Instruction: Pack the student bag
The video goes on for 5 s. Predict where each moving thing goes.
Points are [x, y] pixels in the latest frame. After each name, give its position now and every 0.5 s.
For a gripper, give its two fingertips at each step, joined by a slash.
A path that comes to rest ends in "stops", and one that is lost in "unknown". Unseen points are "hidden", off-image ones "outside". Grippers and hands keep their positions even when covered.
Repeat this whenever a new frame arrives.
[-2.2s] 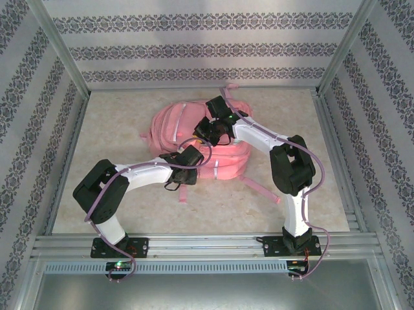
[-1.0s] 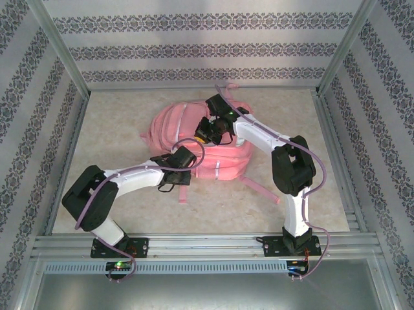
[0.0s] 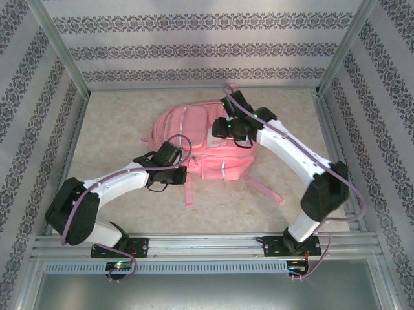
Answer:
pink backpack: [204, 139] [208, 138] [212, 136] [212, 136] [216, 137] [218, 138] [222, 138] [224, 137] [226, 137] stops
robot's left gripper: [184, 178]/[184, 178] [194, 177]/[195, 177] [204, 179]/[204, 180] [203, 179]/[204, 179] [198, 179]/[199, 179] [201, 179]/[202, 180] [216, 180]/[217, 180] [217, 182]/[218, 182] [210, 181]/[210, 181] [206, 180]/[207, 180] [223, 181]/[223, 181]
robot's right gripper: [217, 132]/[227, 134] [234, 170]/[242, 179] [234, 166]/[237, 175] [236, 167]/[236, 167] [244, 164]/[244, 165] [243, 160]/[247, 167] [235, 170]/[239, 178] [235, 170]/[235, 170] [242, 169]/[242, 170] [245, 162]/[249, 167] [245, 167]/[250, 176]

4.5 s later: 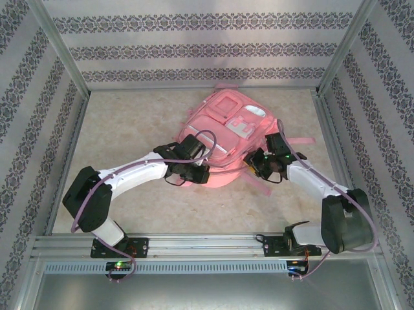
robot's left gripper: [206, 180]/[207, 180] [223, 181]/[223, 181] [227, 183]/[227, 183] [224, 184]/[225, 184] [218, 182]/[219, 182] [223, 183]/[224, 183] [224, 182]/[224, 183] [217, 182]/[217, 182] [210, 180]/[210, 180] [214, 183]/[215, 183] [228, 184]/[229, 184]
robot's right gripper: [245, 162]/[250, 167] [245, 167]/[250, 176] [240, 169]/[243, 175] [240, 171]/[240, 171] [243, 166]/[246, 171] [236, 164]/[239, 170] [237, 169]/[238, 169] [240, 170]/[240, 170] [241, 168]/[241, 169] [238, 159]/[243, 163] [241, 163]/[248, 171]

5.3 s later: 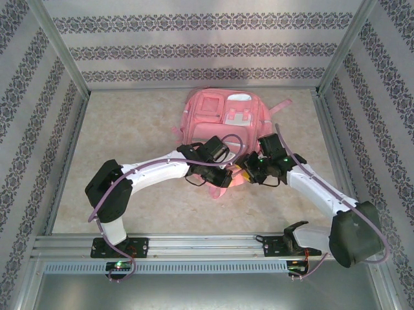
pink backpack: [225, 134] [225, 135] [225, 135] [224, 136] [226, 136] [227, 136] [227, 136] [227, 136] [226, 136] [228, 138] [232, 140]
robot's left gripper: [229, 184]/[229, 184] [224, 183]/[225, 183] [209, 180]/[209, 180] [208, 182]/[208, 182] [233, 184]/[233, 184] [236, 184]/[236, 185] [234, 185]/[234, 185] [223, 184]/[223, 184] [213, 182]/[213, 182] [228, 186]/[229, 186] [241, 189]/[241, 189]
robot's right gripper: [237, 166]/[243, 174] [238, 171]/[238, 172] [242, 170]/[243, 170] [245, 167]/[245, 168] [256, 159]/[262, 165] [246, 169]/[251, 177] [245, 173]/[245, 174] [245, 173]/[245, 174] [248, 170]/[250, 174] [255, 167]/[260, 174] [253, 175]/[257, 185]

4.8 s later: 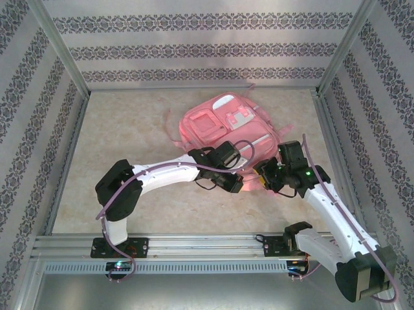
pink backpack: [232, 140] [232, 140] [231, 140] [231, 140] [231, 140] [233, 141] [234, 142] [234, 143] [231, 144] [226, 148] [221, 153]
robot's left gripper: [240, 189]/[240, 189] [241, 189]/[241, 189] [237, 190]/[237, 190] [224, 184]/[224, 184] [219, 182]/[219, 183] [233, 184]/[234, 185] [234, 188]/[234, 189] [223, 184]/[224, 185] [213, 182]/[213, 182] [203, 182]/[203, 182] [191, 185]/[192, 185]
robot's right gripper: [255, 170]/[259, 179] [248, 171]/[252, 181] [250, 178]/[250, 179] [248, 177]/[249, 178] [249, 173]/[253, 182] [246, 173]/[250, 185] [250, 181]/[250, 182] [249, 182]/[249, 182] [246, 182]/[250, 188] [258, 179]/[265, 184] [273, 157]/[284, 163]

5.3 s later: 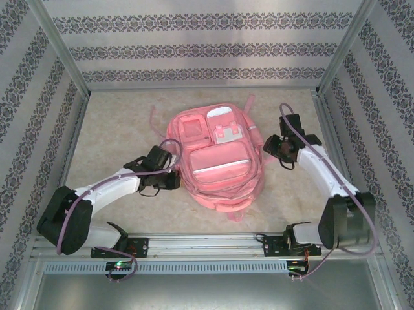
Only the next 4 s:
pink backpack: [217, 156] [212, 158] stops
robot's left gripper: [179, 183]/[179, 183] [169, 182]/[170, 182] [156, 183]/[168, 180] [138, 169]/[161, 164] [121, 160]/[145, 162] [118, 149]/[141, 148] [117, 148]/[139, 147] [115, 154]/[137, 152] [113, 152]/[136, 149]
robot's right gripper: [269, 148]/[279, 154] [260, 143]/[270, 149] [256, 139]/[275, 150] [258, 140]/[281, 147] [260, 156]/[283, 154] [273, 154]/[297, 153] [274, 151]/[295, 153] [275, 146]/[297, 148] [270, 147]/[291, 147]

